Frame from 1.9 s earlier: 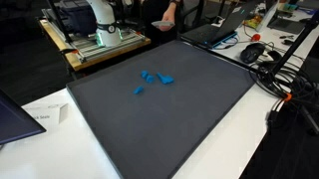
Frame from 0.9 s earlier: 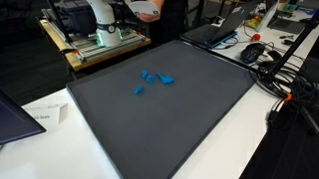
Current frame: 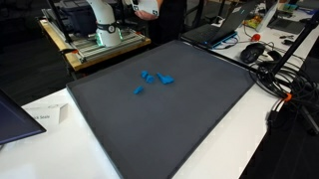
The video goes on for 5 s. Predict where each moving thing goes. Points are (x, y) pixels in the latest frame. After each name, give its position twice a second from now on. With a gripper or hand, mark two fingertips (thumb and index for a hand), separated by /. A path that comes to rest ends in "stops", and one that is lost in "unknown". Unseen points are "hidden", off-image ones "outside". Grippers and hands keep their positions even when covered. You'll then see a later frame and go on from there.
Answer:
white dough scraper: (145, 4) (144, 5) (153, 6) (165, 22) (170, 30) (174, 35) (178, 42) (181, 50) (184, 59) stops
human hand: (143, 11)/(135, 13) (153, 19)/(148, 19) (183, 20)/(185, 23) (181, 11)/(184, 14) (182, 9)/(184, 12) (185, 10)/(187, 13) outside outside outside outside outside
gripper: (135, 5)/(137, 1) (136, 3)/(137, 2) (144, 3)/(145, 3) (160, 21)/(161, 20) (161, 31)/(161, 31) (166, 33)/(166, 32) (179, 43)/(179, 42) (179, 56)/(179, 56) (180, 57)/(180, 57) (179, 50)/(180, 49) (180, 53)/(180, 52)

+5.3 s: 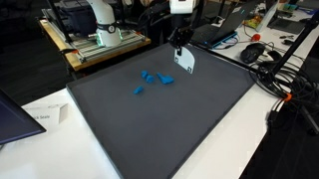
white dough scraper: (184, 60) (179, 66) (174, 73) (169, 75) (164, 76) (155, 74) (147, 72) (142, 70) (148, 68) (156, 62) (163, 56)
gripper: (179, 55)/(180, 55) (176, 63)/(177, 63) (171, 68)/(172, 68) (166, 73)/(167, 73) (161, 72)/(162, 72) (155, 64)/(155, 64) (145, 64)/(146, 64) (139, 65)/(139, 65) (146, 63)/(146, 63) (153, 57)/(153, 57) (158, 51)/(159, 50)

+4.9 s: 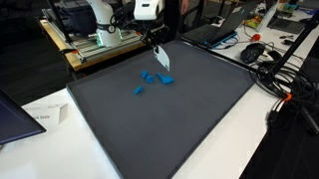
white dough scraper: (161, 58) (167, 53) (171, 54) (172, 55) (172, 53) (172, 49) (171, 51) (170, 57) (169, 62) (168, 65) (168, 68)
gripper: (157, 53)/(158, 52) (161, 48)/(162, 48) (164, 51)/(165, 50) (166, 53)/(166, 52) (166, 50)/(167, 50) (167, 45)/(168, 45) (166, 47)/(166, 46) (164, 54)/(164, 54) (164, 61)/(164, 61) (164, 66)/(164, 65) (162, 68)/(163, 67)

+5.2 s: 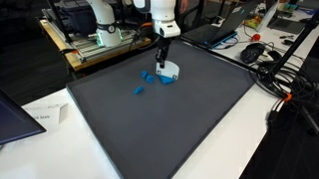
white dough scraper: (167, 70) (168, 71) (168, 72) (168, 73) (168, 74) (172, 74) (181, 73) (187, 71) (183, 67) (181, 59) (182, 51)
blue dough slice: (167, 78) (167, 78) hidden hidden hidden hidden hidden (186, 80) stops
human hand: (181, 10)/(182, 13) (181, 10)/(182, 13) (180, 10)/(181, 13) (180, 9)/(181, 12) (179, 8)/(180, 11) (180, 8)/(182, 11) (182, 7)/(183, 10) (184, 5)/(186, 8) outside outside outside
gripper: (162, 68)/(163, 67) (162, 69)/(163, 68) (163, 70)/(163, 69) (163, 71)/(163, 71) (163, 72)/(163, 72) (165, 72)/(165, 72) (177, 72)/(177, 72) (183, 71)/(183, 71) (177, 66)/(177, 66) (175, 55)/(175, 55) (177, 48)/(177, 47)

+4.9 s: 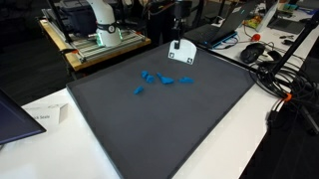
white dough scraper: (182, 52) (183, 48) (183, 46) (182, 46) (182, 47) (180, 51) (181, 57) (187, 60) (192, 64) (190, 72) (191, 76)
human hand: outside outside outside outside outside outside outside outside outside (188, 6)/(191, 9) (180, 9)/(182, 12)
gripper: (177, 49)/(177, 49) (177, 44)/(177, 44) (178, 43)/(179, 43) (178, 43)/(179, 43) (179, 43)/(179, 43) (177, 48)/(178, 48) (180, 52)/(180, 53) (189, 55)/(189, 56) (191, 59)/(191, 59) (188, 66)/(188, 66) (188, 70)/(189, 70)

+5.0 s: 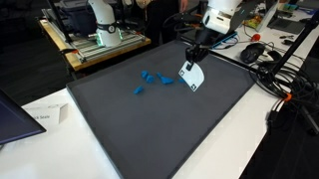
white dough scraper: (191, 76) (189, 67) (186, 57) (185, 54) (184, 55) (180, 58) (173, 57) (167, 56) (163, 56) (167, 59) (173, 62)
gripper: (188, 70)/(189, 70) (181, 61)/(181, 60) (179, 51)/(180, 51) (179, 53)/(179, 52) (178, 53)/(179, 53) (175, 55)/(176, 54) (168, 55)/(169, 54) (162, 51)/(163, 51) (157, 53)/(158, 52) (159, 55)/(160, 54) (169, 60)/(170, 60)

